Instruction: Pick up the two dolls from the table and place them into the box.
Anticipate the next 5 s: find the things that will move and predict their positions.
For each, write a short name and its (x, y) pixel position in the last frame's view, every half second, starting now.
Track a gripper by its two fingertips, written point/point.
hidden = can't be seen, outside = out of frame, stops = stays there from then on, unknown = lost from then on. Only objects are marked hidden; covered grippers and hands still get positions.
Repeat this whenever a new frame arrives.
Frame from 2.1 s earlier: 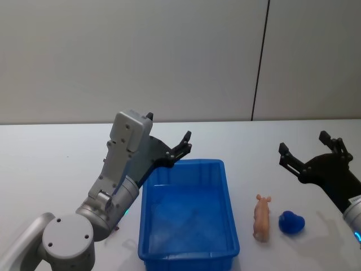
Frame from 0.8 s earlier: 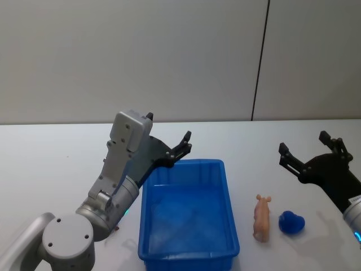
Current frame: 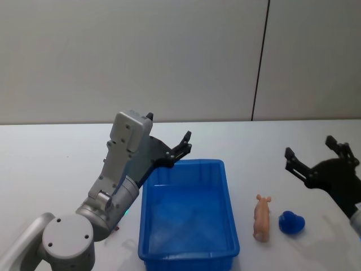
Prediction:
blue rubber duck: (292, 222) (292, 222) (292, 222) (292, 222) (292, 222) (292, 222) (292, 222) (295, 217) (310, 196) (299, 180) (280, 164)
robot's right gripper: (286, 152)/(324, 140) (315, 183)/(355, 173) (324, 219)/outside (308, 230)/(340, 213) (291, 229)/(320, 211) (280, 231)/(308, 213) (280, 229)/(299, 217) (284, 227)/(299, 217) (301, 202)/(314, 195) (305, 165)/(316, 159) (280, 159)/(289, 154)

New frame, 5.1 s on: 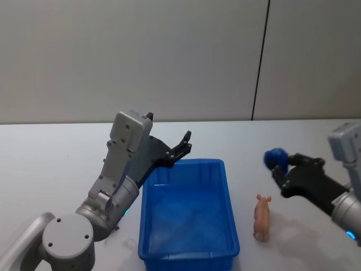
blue rubber duck: (276, 161) (237, 185) (198, 210) (190, 244) (191, 247) stops
robot's right gripper: (272, 162)/(280, 157) (230, 188)/(236, 182) (186, 214)/(196, 202) (173, 223)/(193, 199) (201, 195)/(226, 172) (243, 178)/(271, 160) (260, 192)/(291, 178) (263, 211)/(295, 197) (259, 221)/(292, 207) (254, 226)/(286, 214) (247, 226)/(279, 214)

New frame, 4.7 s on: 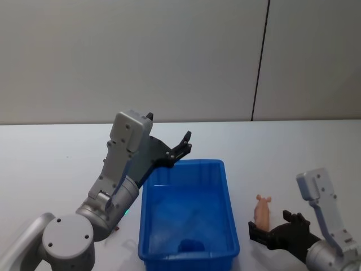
pink toy pig: (262, 219) (262, 219) (260, 217) (259, 200) (258, 183) (257, 166) (232, 164) (202, 204) (186, 234) stops
robot's right gripper: (252, 227)/(284, 215) (244, 225)/(275, 214) (242, 223)/(267, 215) (246, 222)/(261, 216) (251, 207)/(263, 203) (249, 177)/(262, 171) (227, 170)/(239, 162) (199, 190)/(210, 180) (178, 212)/(198, 190) (190, 195)/(214, 172) (222, 169)/(249, 151)

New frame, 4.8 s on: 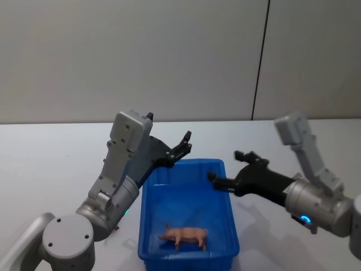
brown toy lion: (111, 205) (111, 205) (111, 205) (111, 205) (111, 205) (111, 205) (110, 205) (109, 204) (109, 204) (108, 203) (109, 194)
robot's left gripper: (151, 114)/(187, 132) (151, 116)/(187, 134) (126, 134)/(161, 151) (88, 162)/(124, 174) (69, 194)/(105, 200) (77, 200)/(111, 206) (82, 202)/(115, 207) (85, 201)/(117, 206) (91, 199)/(122, 205) (100, 199)/(118, 202) (102, 194)/(117, 197)
robot's right gripper: (208, 178)/(233, 158) (243, 158)/(273, 145) (286, 146)/(318, 143) (308, 144)/(340, 145) (314, 144)/(347, 146) stops

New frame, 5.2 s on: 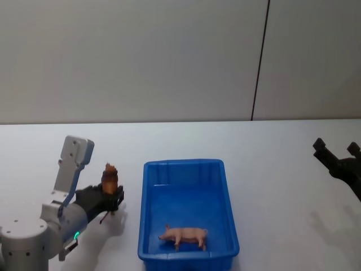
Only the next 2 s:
brown toy lion: (110, 188) (125, 155) (153, 147) (173, 177) (193, 207)
robot's left gripper: (104, 185)/(119, 188) (120, 151)/(135, 155) (148, 143)/(163, 149) (162, 161)/(175, 166) (159, 165)/(183, 175)

